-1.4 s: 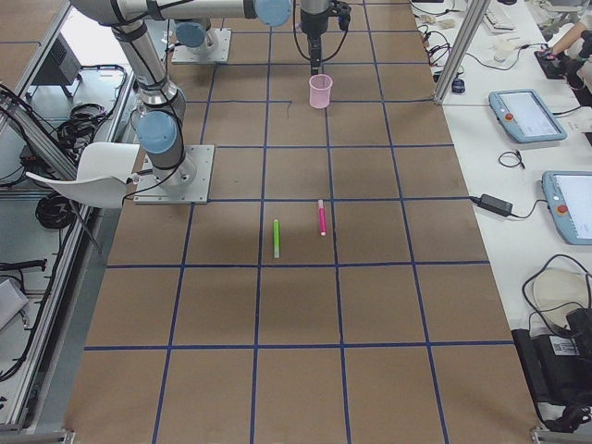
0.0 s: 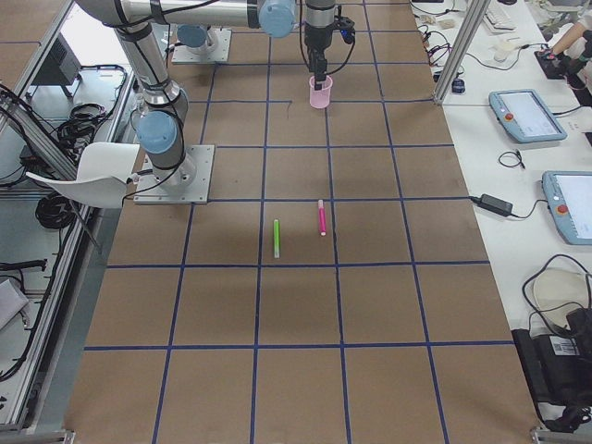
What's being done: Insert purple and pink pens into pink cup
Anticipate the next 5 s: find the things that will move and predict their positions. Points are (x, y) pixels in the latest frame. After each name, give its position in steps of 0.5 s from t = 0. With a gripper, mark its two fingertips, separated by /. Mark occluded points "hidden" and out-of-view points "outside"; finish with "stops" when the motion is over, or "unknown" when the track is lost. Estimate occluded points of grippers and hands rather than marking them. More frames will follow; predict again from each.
left gripper: (318, 90)/(320, 81) (324, 113)/(316, 102) (330, 136)/(311, 122) (335, 161)/(308, 146) (334, 191)/(307, 182) (333, 212)/(308, 208) (331, 218)/(311, 216) (328, 219)/(315, 218) (325, 218)/(319, 218) (326, 214)/(320, 214) (329, 191)/(324, 191)
right gripper: outside outside outside outside outside (317, 11)/(311, 3) (317, 16)/(309, 8) (316, 20)/(308, 12) (314, 22)/(307, 15) stops

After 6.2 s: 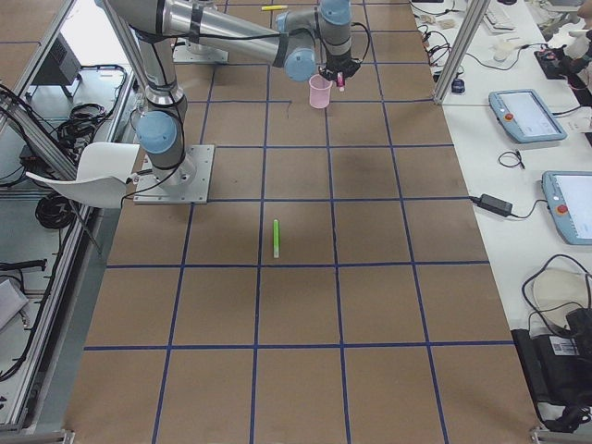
pink pen: (340, 81) (328, 70) (324, 75) (322, 82) (320, 88) stops
purple pen: hidden hidden hidden hidden hidden hidden hidden hidden (328, 51) (328, 59) (328, 67)
left gripper: (343, 80)/(338, 80) (331, 69)/(325, 69) (331, 70)/(321, 72) (333, 73)/(318, 76) (336, 74)/(317, 78) (348, 66)/(323, 71) (354, 59)/(327, 64) (348, 60)/(322, 59) (339, 62)/(318, 56) (329, 64)/(316, 57) (318, 66)/(314, 58)
right gripper: outside outside outside outside outside outside outside outside (336, 47)/(333, 44) (337, 53)/(334, 50) (337, 60)/(335, 57)

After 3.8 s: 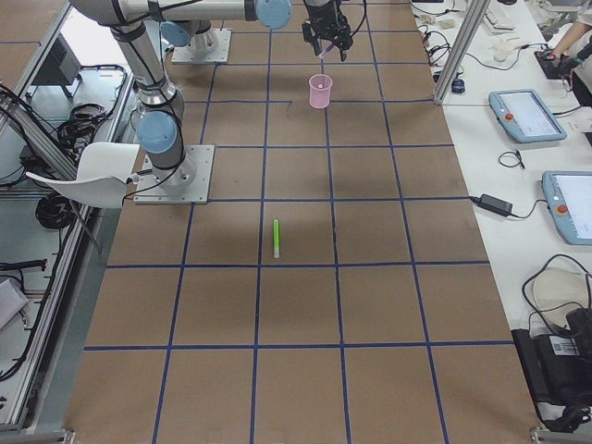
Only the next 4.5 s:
purple pen: (328, 48) (328, 56) (328, 64) (327, 72) (324, 81) (323, 86) stops
left gripper: (343, 61)/(318, 55) (332, 63)/(317, 57) (322, 65)/(315, 58) (313, 66)/(313, 58) stops
right gripper: (336, 44)/(333, 42) (336, 51)/(334, 48) (337, 58)/(335, 54) (337, 64)/(336, 60) (337, 67)/(335, 61) (338, 67)/(335, 59) (342, 59)/(339, 51) outside outside outside

